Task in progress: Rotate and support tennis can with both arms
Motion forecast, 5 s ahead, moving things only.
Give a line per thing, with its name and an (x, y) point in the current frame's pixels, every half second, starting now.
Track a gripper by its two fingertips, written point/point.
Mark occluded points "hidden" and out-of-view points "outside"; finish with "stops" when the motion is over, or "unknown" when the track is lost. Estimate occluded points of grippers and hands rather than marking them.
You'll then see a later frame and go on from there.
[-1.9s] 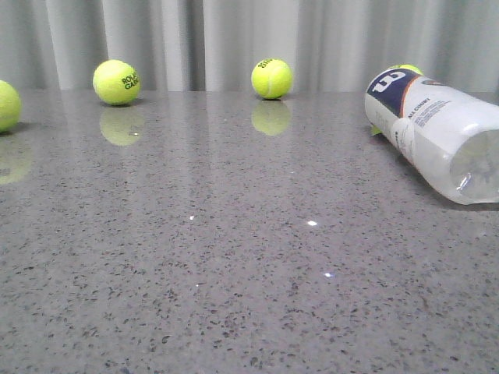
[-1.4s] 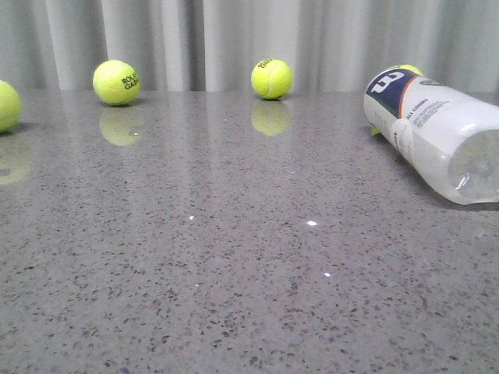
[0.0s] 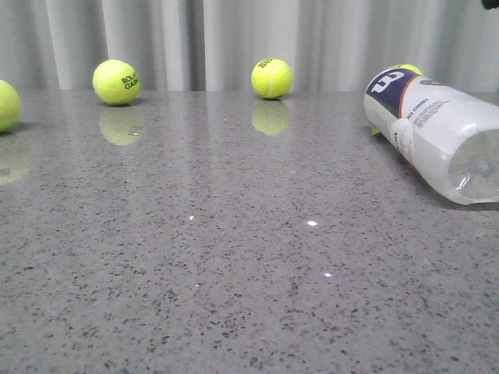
white and blue tennis can: (434, 131) (435, 131) (430, 93) (373, 32) (289, 52) (273, 114) (270, 132) stops
robot's right gripper: outside (400, 81)/(463, 93) (399, 112)/(450, 120) outside (266, 82)/(261, 48) (255, 130)/(250, 99) (258, 150)/(252, 120) (258, 155)/(250, 118) (258, 150)/(251, 114) (260, 139)/(252, 103) (261, 128)/(253, 92)

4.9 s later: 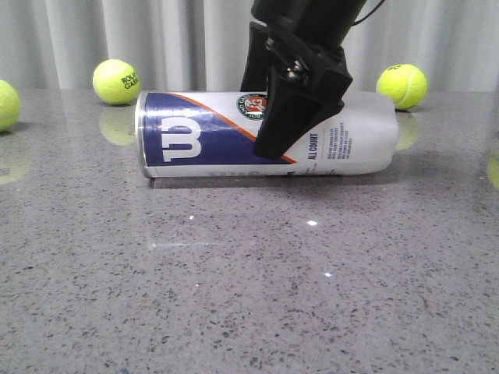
white and blue tennis can: (267, 134) (267, 136) (270, 145) (269, 141) stops
robot's right gripper: (261, 133)/(253, 96) (264, 113)/(256, 77) (267, 92)/(263, 58) (266, 90)/(265, 57) outside outside outside outside outside stops

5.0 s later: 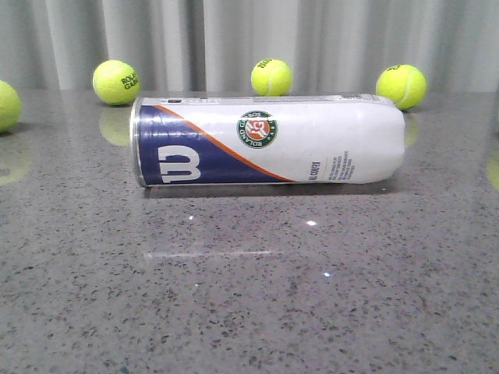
white and blue tennis can: (267, 140) (267, 138) (267, 139) (267, 139) (268, 139) (268, 139) (269, 126) (267, 62) (92, 17) (15, 48) (0, 69)
robot's left gripper: outside outside outside outside (94, 126)/(132, 60) (162, 138)/(192, 67) (196, 123)/(202, 108) (189, 9)/(190, 1) outside outside outside

